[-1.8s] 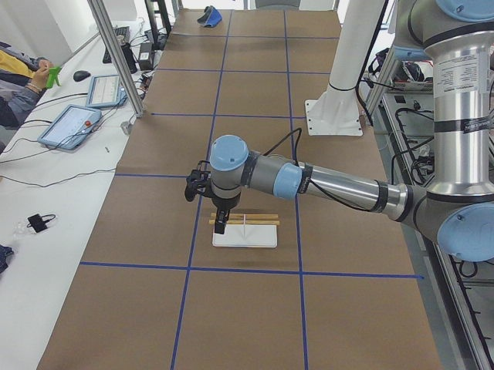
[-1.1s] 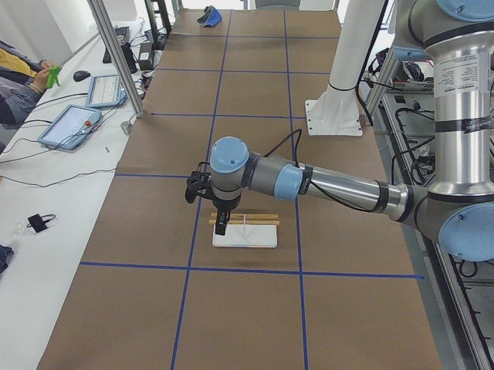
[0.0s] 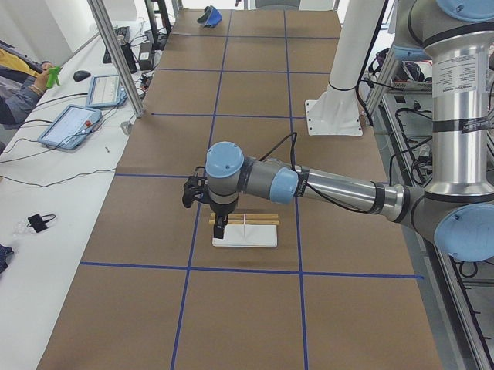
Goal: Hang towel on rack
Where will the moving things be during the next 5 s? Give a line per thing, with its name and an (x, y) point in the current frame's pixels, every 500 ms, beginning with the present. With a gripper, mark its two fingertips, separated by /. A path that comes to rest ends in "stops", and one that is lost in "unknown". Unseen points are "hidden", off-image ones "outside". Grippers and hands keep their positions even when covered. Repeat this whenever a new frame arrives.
blue towel: (210, 17) (210, 17) (210, 17) (210, 17) (210, 17) (210, 17) (210, 18) (209, 19) (206, 19) (203, 17) (210, 28)
robot's left gripper: (220, 234)/(226, 209) (220, 233)/(225, 208) (218, 231)/(224, 206) (217, 230)/(223, 205) (216, 230)/(222, 205) (216, 230)/(222, 204) (216, 230)/(222, 204) (216, 230)/(223, 204) (216, 229)/(223, 204) (215, 223)/(222, 198) (204, 199)/(208, 175)
robot's right gripper: (239, 7)/(234, 0) (222, 13)/(216, 4) (218, 27)/(212, 17) (220, 28)/(213, 19) (218, 24)/(212, 16) (219, 24)/(212, 17) (218, 25)/(213, 19) (216, 24)/(215, 23) (209, 19)/(209, 19) (200, 3)/(200, 3) (207, 6)/(207, 6)

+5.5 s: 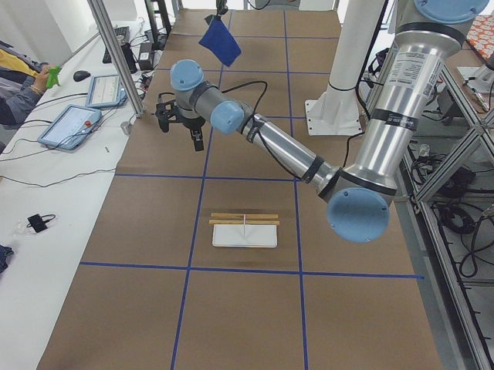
blue towel: (220, 42) (226, 58) (231, 75) (236, 86) (238, 90) (240, 91) (242, 90) stops
robot's left gripper: (199, 149)/(195, 127) (207, 113)/(197, 94) (223, 91)/(212, 74) (236, 79)/(225, 63) (238, 76)/(227, 61) (239, 77)/(228, 62) (240, 77)/(229, 62) (240, 77)/(230, 64) (237, 73)/(234, 70) stops
robot's right gripper: (220, 20)/(219, 20) (227, 35)/(227, 34) (235, 50)/(235, 49) (239, 62)/(239, 61) (240, 67)/(240, 67) (243, 68)/(242, 68) (244, 67)/(244, 67) (247, 65)/(247, 64) stops

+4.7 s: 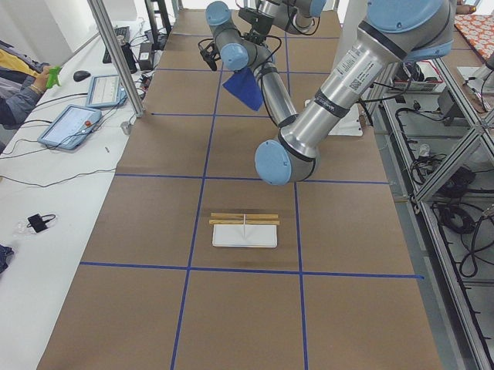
blue towel: (244, 88) (244, 88) (244, 87) (243, 87) (242, 86) (238, 92) (233, 97) (229, 102) (231, 134) (232, 165) (231, 194)
robot's left gripper: (237, 72)/(236, 72) (237, 76)/(232, 69) (241, 79)/(230, 64) (240, 76)/(234, 67) (241, 75)/(235, 67) (239, 72)/(239, 71) (238, 72)/(237, 72) (229, 81)/(229, 80) (231, 115)/(231, 114) (233, 150)/(233, 150) (231, 183)/(231, 182)
robot's right gripper: (248, 62)/(248, 62) (248, 61)/(248, 61) (248, 61)/(248, 61) (248, 60)/(248, 60) (247, 60)/(247, 59) (247, 60)/(247, 59) (251, 56)/(248, 54) (258, 46)/(246, 37) (246, 39)/(238, 28) (233, 36)/(229, 24) (229, 36)/(226, 25)

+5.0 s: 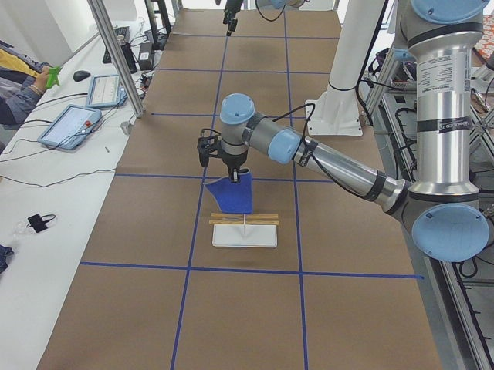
blue towel: (232, 193) (228, 206) (228, 215) (230, 221) stops
robot's left gripper: (232, 181)/(232, 180) (226, 204)/(226, 204) (226, 222)/(226, 221) (230, 235)/(229, 225) (223, 243)/(222, 217) (202, 241)/(210, 215) (198, 238)/(206, 212) (199, 237)/(207, 211) (204, 236)/(211, 210) (210, 241)/(216, 214) (211, 242)/(216, 215)
robot's right gripper: (229, 36)/(226, 25) (228, 34)/(225, 23) (227, 33)/(224, 22) (226, 29)/(223, 19) (222, 21)/(219, 11) (224, 8)/outside (236, 9)/(234, 1) (241, 9)/(240, 1) (244, 11)/(243, 5) stops

